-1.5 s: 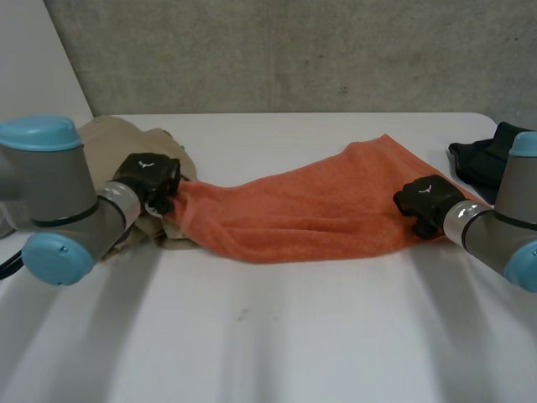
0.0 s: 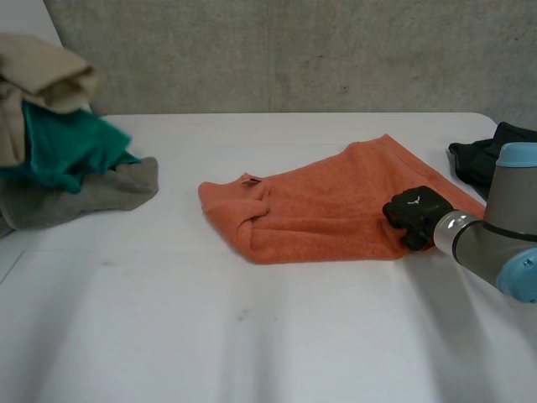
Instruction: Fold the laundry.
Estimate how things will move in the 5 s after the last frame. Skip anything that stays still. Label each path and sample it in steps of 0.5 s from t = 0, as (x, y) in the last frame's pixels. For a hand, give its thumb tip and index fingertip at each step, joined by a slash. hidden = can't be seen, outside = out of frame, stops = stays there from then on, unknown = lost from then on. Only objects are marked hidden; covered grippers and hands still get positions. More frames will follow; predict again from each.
orange towel: (342, 207) (342, 207) (342, 207) (344, 206) (321, 206) (306, 210) (305, 216) (304, 222) (302, 233) (308, 162) (327, 34)
beige garment: (29, 88) (45, 136) (60, 183) (58, 183) (57, 183) (57, 183) (57, 183) (57, 183) (57, 183) (60, 185) (64, 188)
teal cloth: (65, 148) (79, 154) (92, 161) (92, 161) hidden hidden hidden (92, 161) stops
left black-gloved robot hand: outside outside (80, 104)/(90, 15) (201, 171)/(210, 134) (199, 175)/(206, 160) (166, 174)/(174, 157) (168, 196)/(178, 176) (170, 218)/(182, 194) (142, 221)/(156, 193) (111, 217)/(122, 199) outside
right black-gloved robot hand: (405, 242)/(392, 222) (404, 240)/(391, 221) (404, 238)/(391, 219) (405, 235)/(390, 216) (406, 188)/(393, 170) (405, 180)/(395, 159) (403, 218)/(396, 193) (402, 255)/(397, 226) (456, 241)/(448, 216) (522, 217)/(512, 204) outside

